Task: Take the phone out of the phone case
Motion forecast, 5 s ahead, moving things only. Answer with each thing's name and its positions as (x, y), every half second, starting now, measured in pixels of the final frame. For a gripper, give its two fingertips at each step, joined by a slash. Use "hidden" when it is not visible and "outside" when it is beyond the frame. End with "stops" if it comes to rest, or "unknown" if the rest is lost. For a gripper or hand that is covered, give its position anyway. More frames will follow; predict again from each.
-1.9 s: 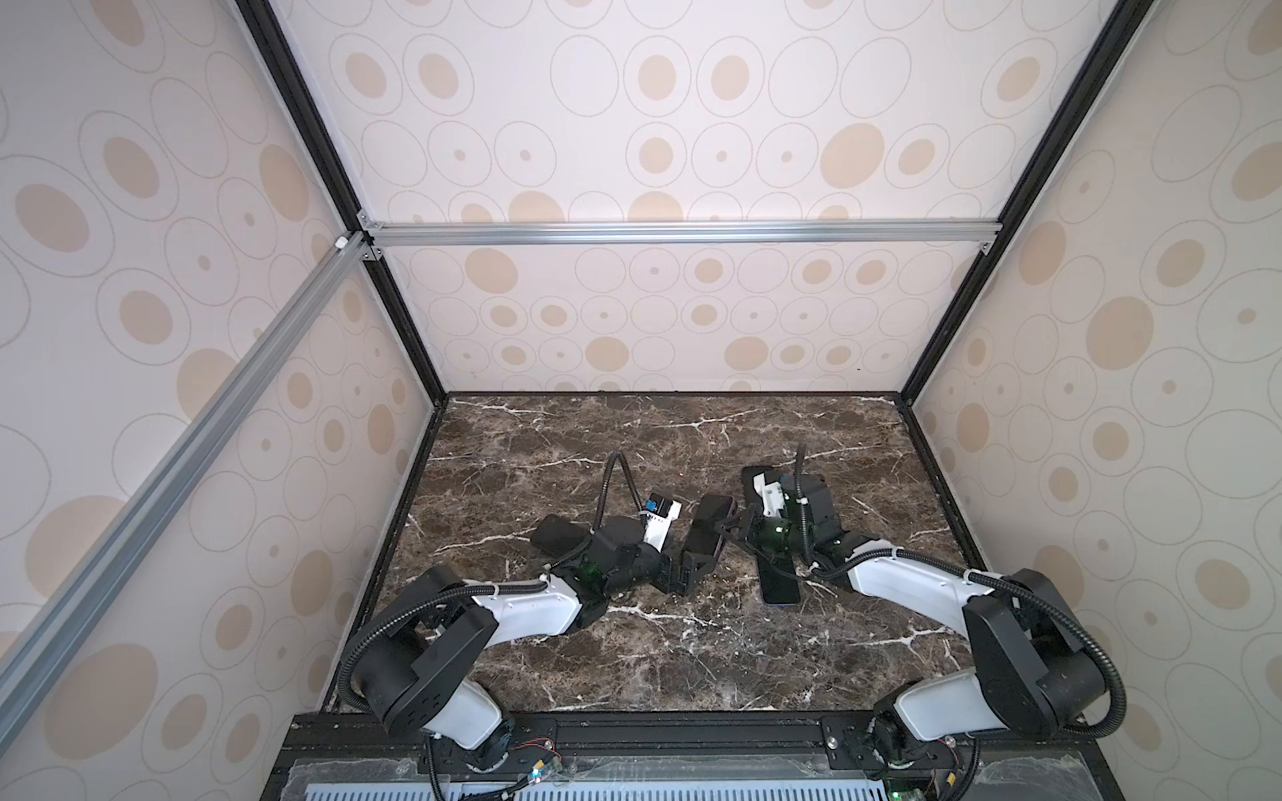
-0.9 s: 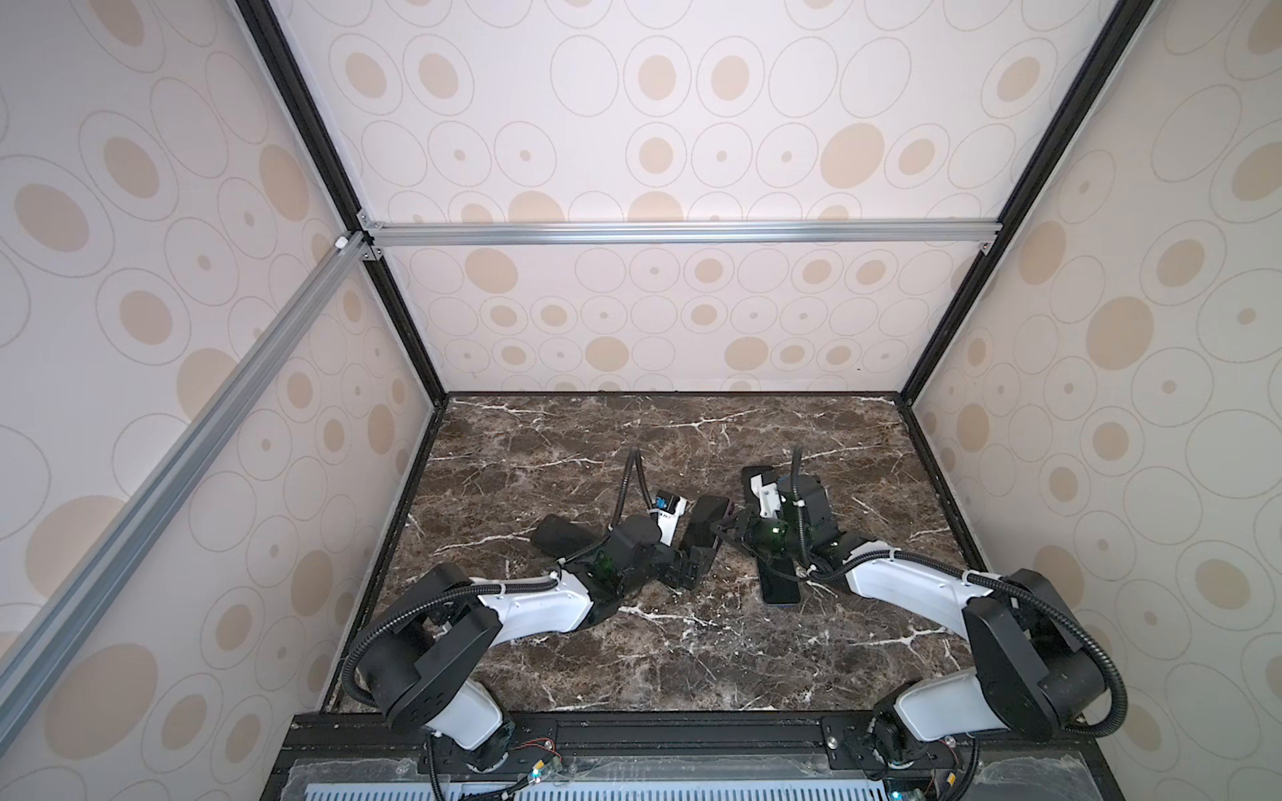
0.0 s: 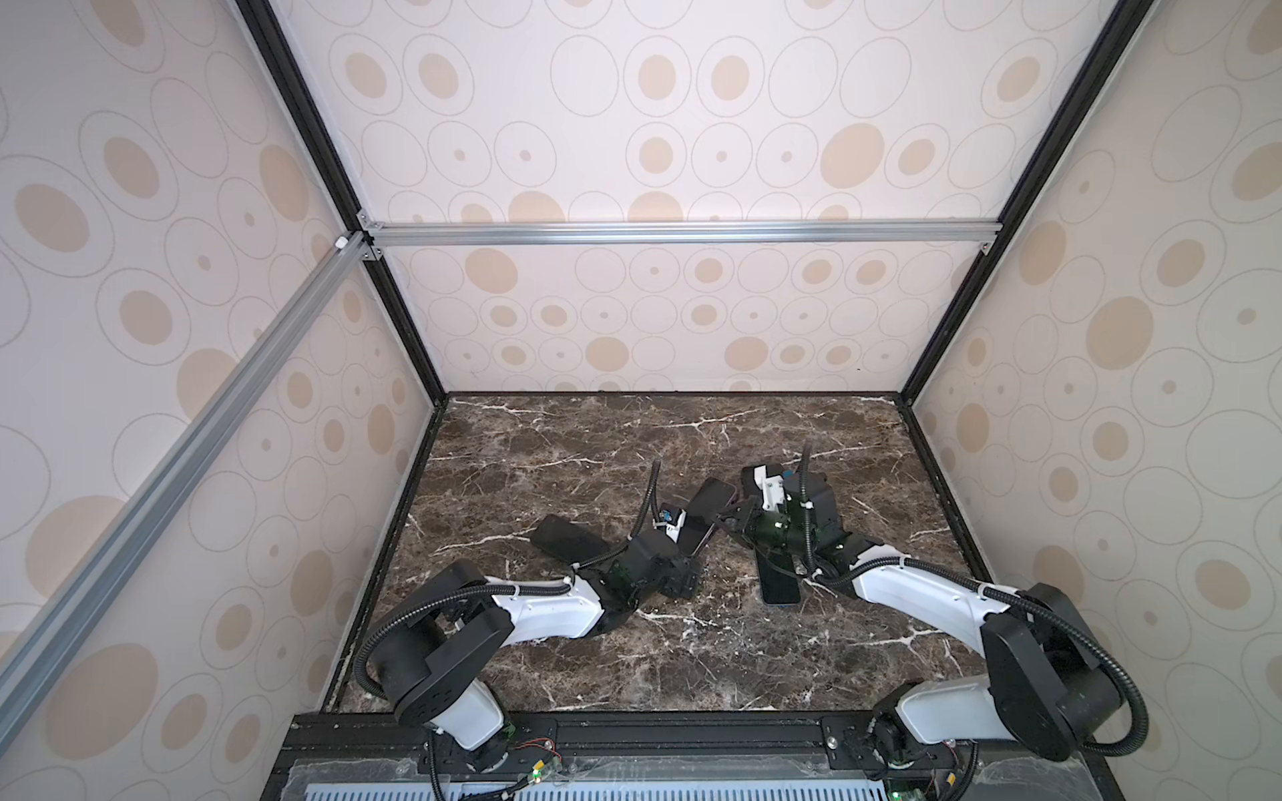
black smartphone: (701, 515) (708, 519) (714, 524) (721, 529) (717, 531) (715, 533) (715, 533) (714, 536) (713, 539) (721, 551) (721, 556)
black phone case: (701, 515) (708, 519) (714, 524) (721, 529) (716, 530) (713, 531) (713, 531) (712, 531) (710, 532) (700, 526) (659, 495)
robot's left gripper: (662, 545)/(704, 560) (648, 547)/(688, 563) (640, 489)/(674, 507) (658, 466)/(683, 496) (682, 481)/(699, 515) (696, 494)/(710, 526) (698, 499)/(710, 524) (695, 503)/(706, 524) (700, 516)/(706, 527) (694, 515)/(694, 516) (657, 483)/(658, 484)
robot's right gripper: (712, 515)/(713, 516) (727, 510)/(729, 510) (723, 526)/(724, 525) (730, 533)/(730, 530) (719, 535)/(719, 532) (719, 537)/(719, 534) (721, 537)/(721, 534) (723, 539)/(723, 536) (719, 541)/(719, 538) (712, 542)/(712, 539) (718, 551)/(718, 548)

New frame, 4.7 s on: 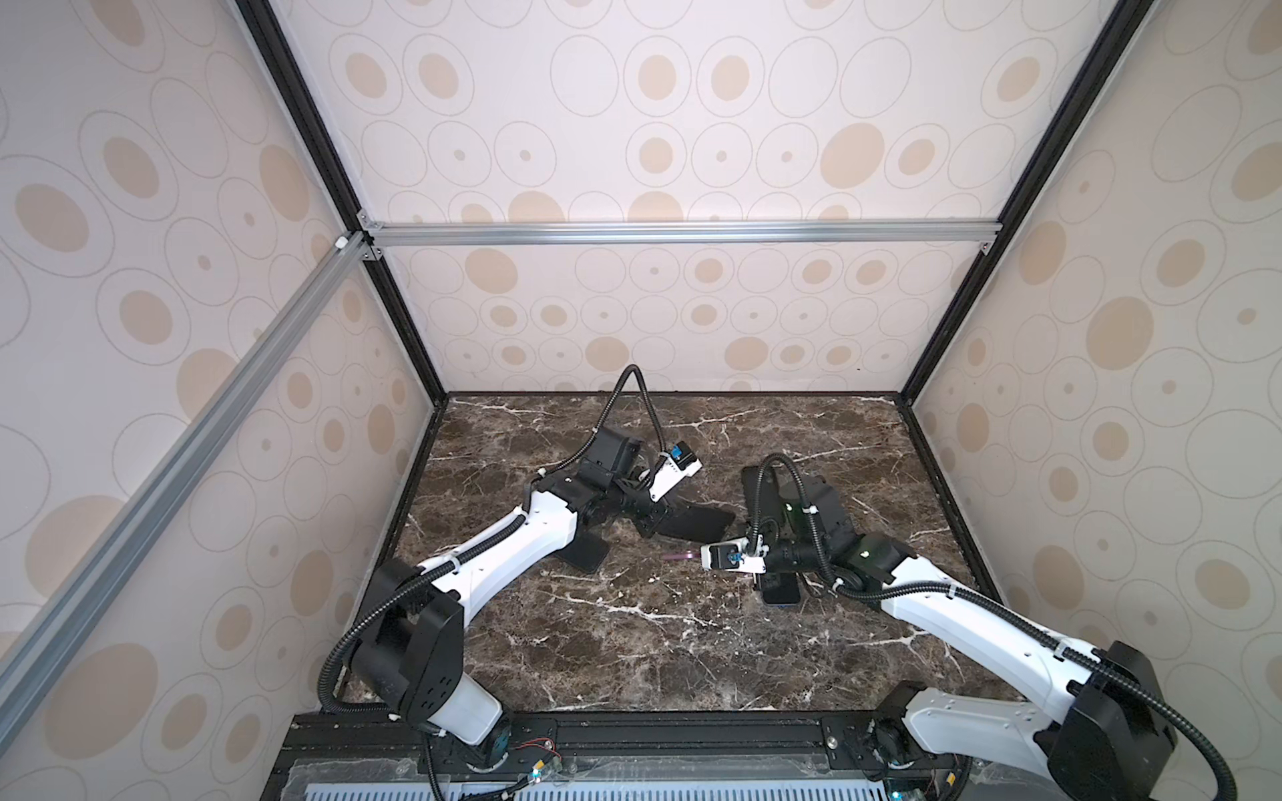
black phone case: (691, 521) (637, 479) (635, 487) (637, 487) (639, 489) (639, 491) (641, 493) (655, 507) (691, 537) (697, 551) (699, 555)
robot's left gripper: (686, 507)/(687, 507) (631, 470)/(631, 471) (626, 478)/(627, 479) (627, 479)/(628, 479) (629, 480)/(630, 480) (629, 482)/(630, 482) (630, 484)/(630, 484) (643, 496)/(644, 497) (677, 521)/(677, 522) (683, 534)/(683, 535) (683, 535)/(683, 536)
robot's right gripper: (710, 553)/(710, 550) (725, 546)/(727, 543) (735, 546)/(737, 546) (734, 549)/(735, 550) (731, 549)/(733, 550) (728, 557)/(730, 558) (734, 557)/(742, 561) (740, 525)/(757, 526) (723, 526)/(737, 492) (711, 543)/(713, 520) (709, 542)/(709, 535)

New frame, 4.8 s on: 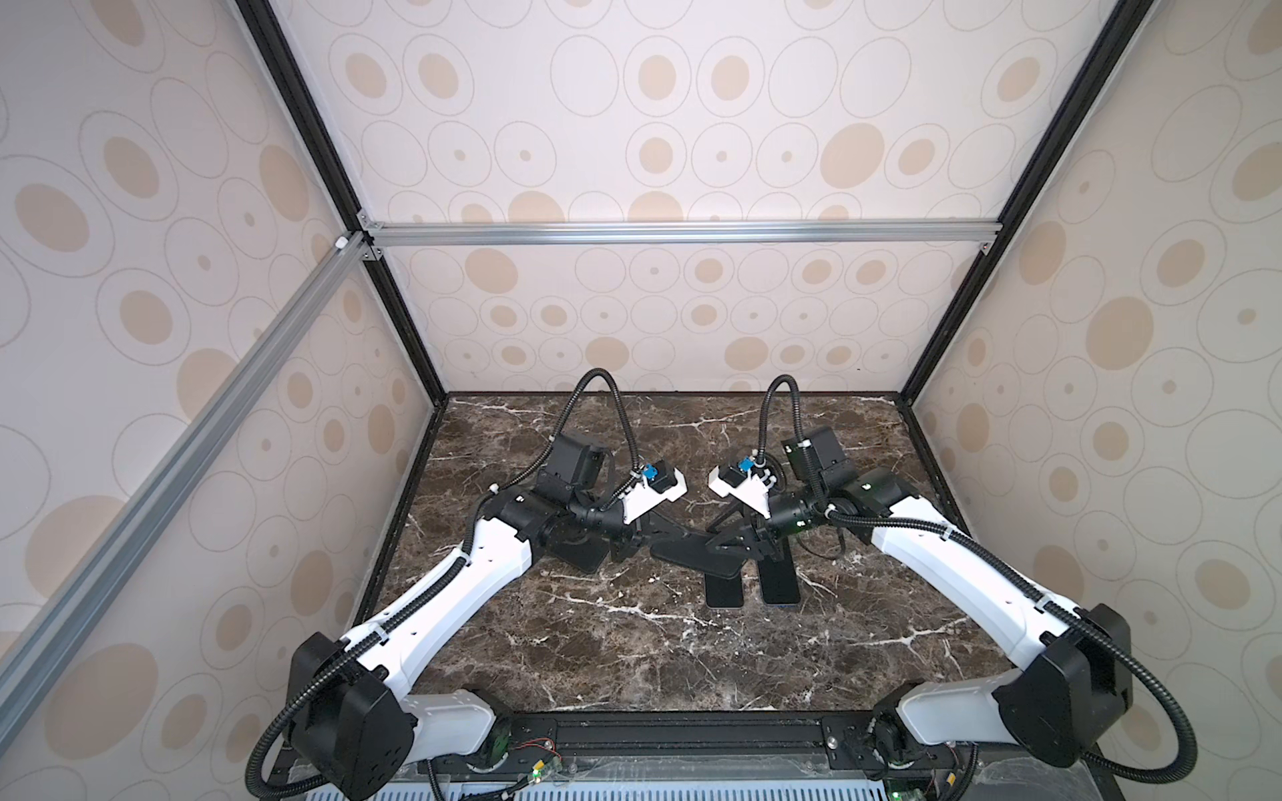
black phone case: (697, 553) (701, 559) (711, 541) (716, 511) (714, 493) stops
robot's left gripper: (683, 534)/(683, 535) (683, 534)/(683, 535) (644, 480)/(677, 520) (617, 489)/(660, 498) (602, 499)/(644, 500) (607, 502)/(648, 504) (609, 503)/(649, 505) (584, 501)/(626, 497) (526, 510)/(563, 492) stops
robot's right gripper: (709, 546)/(709, 532) (708, 541)/(708, 539) (716, 524)/(716, 524) (729, 494)/(729, 494) (729, 481)/(729, 481) (724, 481)/(724, 481) (724, 483)/(728, 485) (720, 485)/(726, 488) (673, 492)/(678, 492) (675, 498)/(679, 498) (680, 505)/(687, 504)

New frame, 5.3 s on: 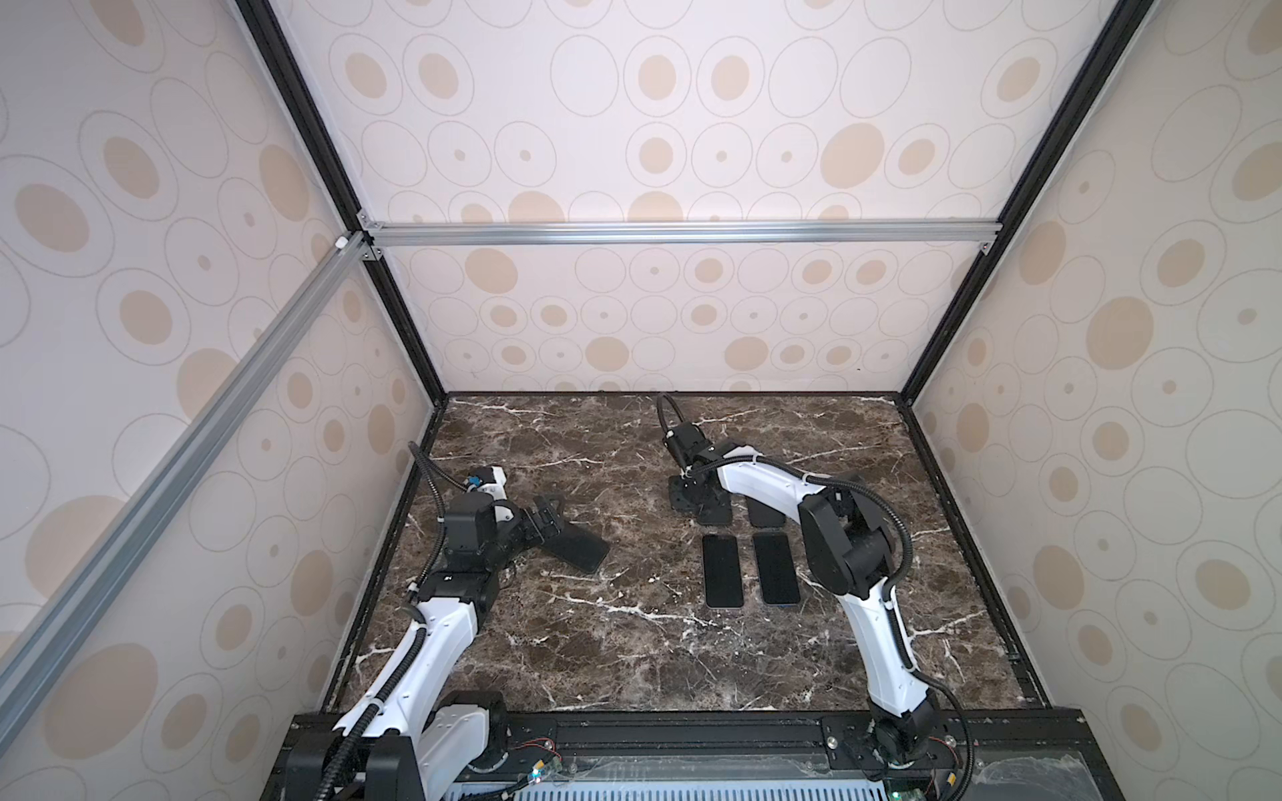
black phone with case: (571, 543) (571, 543) (571, 543) (570, 543) (568, 545) (567, 545) (571, 545) (599, 547) (593, 543) stops
robot's left gripper: (527, 515)/(563, 496) (508, 532)/(539, 507) (484, 552)/(504, 519) (483, 556)/(501, 522) (483, 553)/(501, 520) (483, 554)/(501, 521) (502, 555)/(523, 524) (545, 555)/(565, 529) (575, 558)/(588, 539) (588, 551)/(593, 542) (593, 549)/(595, 545)
robot's right gripper: (682, 504)/(689, 504) (611, 529)/(638, 514) (569, 557)/(600, 524) (563, 564)/(591, 529) (565, 569)/(593, 533) (571, 568)/(594, 536) (574, 566)/(596, 539) (599, 568)/(627, 553) (590, 562)/(617, 552) stops

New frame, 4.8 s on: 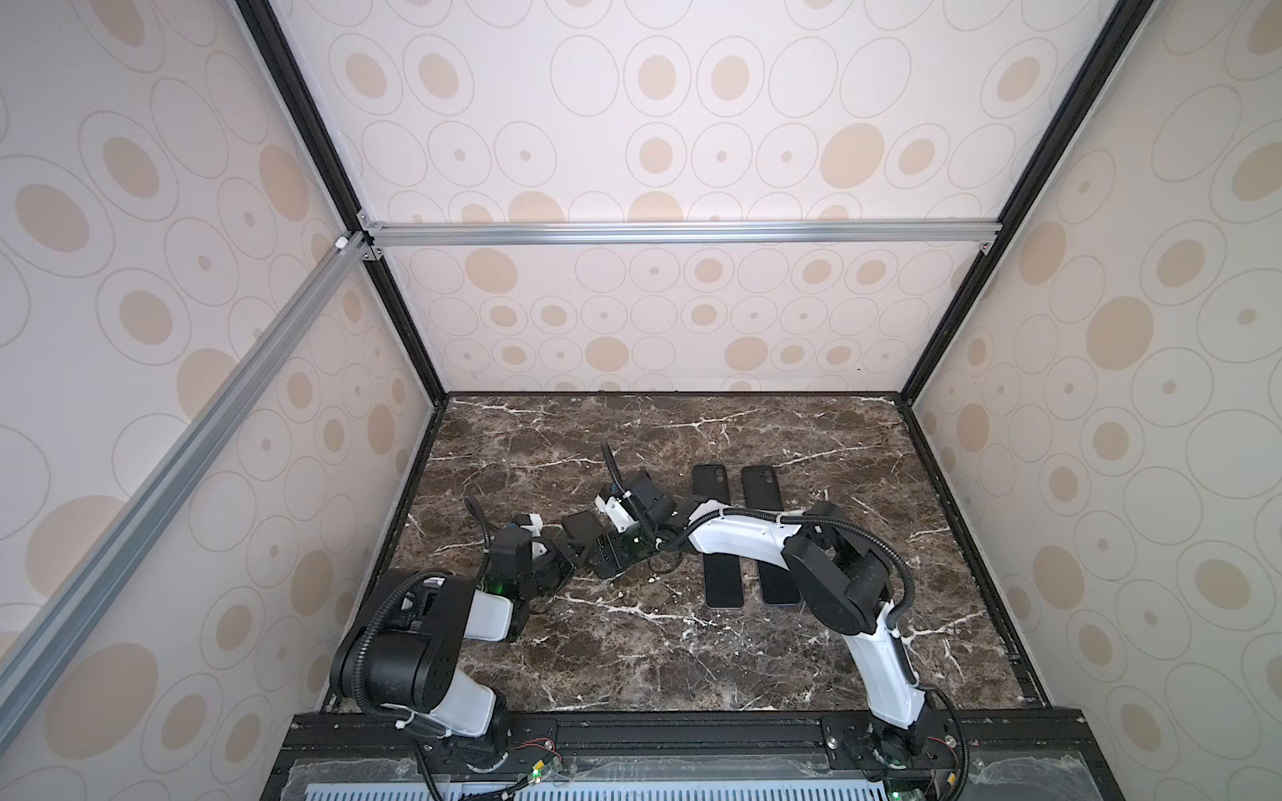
black phone with case: (589, 543) (590, 533) (593, 505) (612, 465) (630, 458) (638, 469) (633, 462) (629, 455) (641, 466) (652, 478) (657, 487)
robot's left gripper: (591, 550)/(594, 545) (594, 547)/(595, 545) (592, 511)/(594, 510) (604, 470)/(606, 471) (620, 468)/(621, 469) (628, 486)/(629, 489) (623, 478)/(623, 481) (617, 469)/(617, 472) (618, 467)/(621, 478) (629, 478)/(630, 488) (632, 484)/(633, 493)
robot's right gripper: (589, 563)/(616, 552) (589, 563)/(616, 552) (606, 539)/(642, 520) (654, 517)/(684, 494) (682, 464)/(705, 447) (682, 425)/(686, 411) (658, 473)/(654, 452) (647, 478)/(646, 473) (655, 497)/(654, 494) (681, 494)/(680, 491) (685, 504)/(684, 501)

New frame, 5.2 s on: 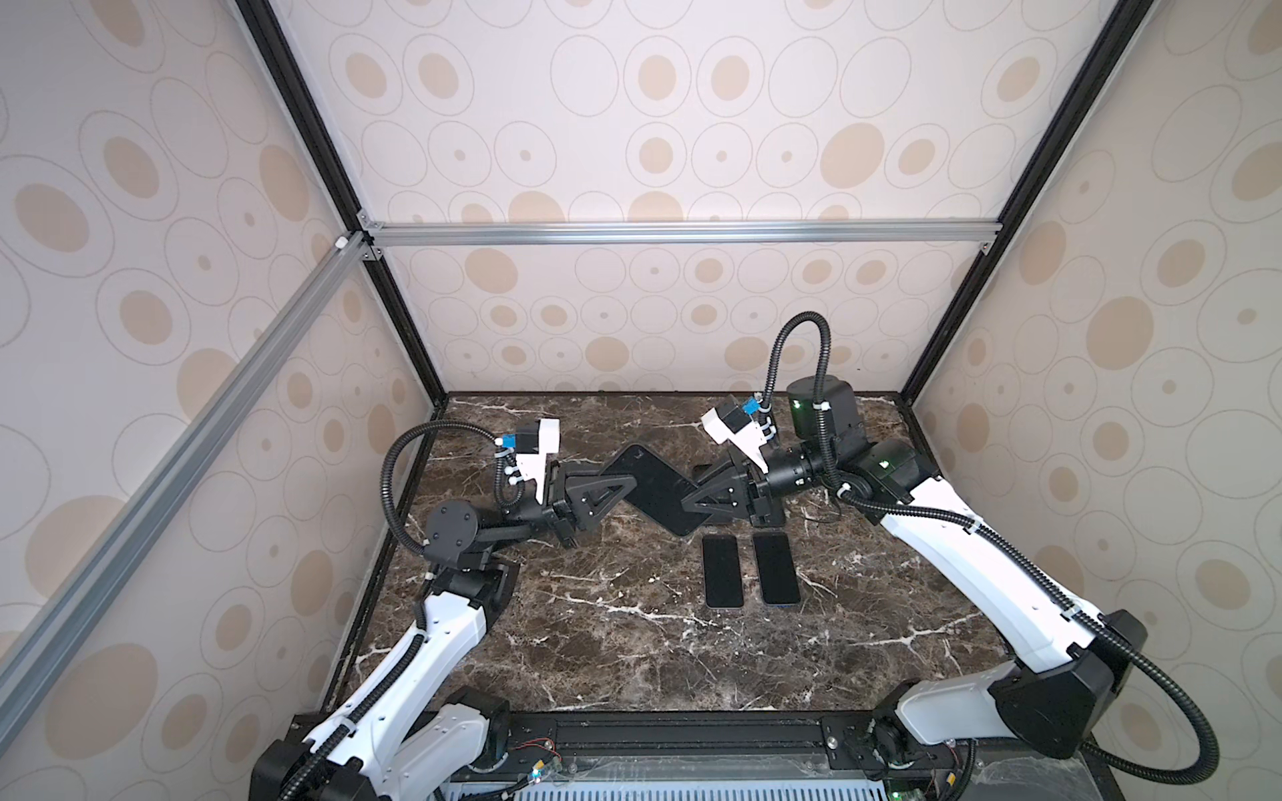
black phone with case: (657, 491) (649, 477) (641, 466) (632, 455) (625, 448) (623, 447) (623, 449) (621, 446) (620, 443) (628, 437) (637, 433)
robot's left gripper: (634, 487)/(634, 491) (626, 476)/(626, 480) (597, 455)/(597, 457) (595, 457)/(595, 460) (595, 456)/(594, 459) (593, 455)/(593, 458) (592, 456)/(592, 459) (590, 456)/(590, 458) (589, 454)/(588, 458) (592, 452)/(591, 457) (606, 444)/(605, 449)
robot's right gripper: (685, 503)/(684, 499) (682, 495)/(681, 475) (697, 424)/(696, 411) (685, 417)/(681, 411) (682, 416)/(679, 412) (680, 415)/(674, 409) (678, 414)/(676, 412) (677, 412)/(675, 411) (677, 403)/(675, 402) (686, 403)/(683, 402) (700, 404)/(697, 404)

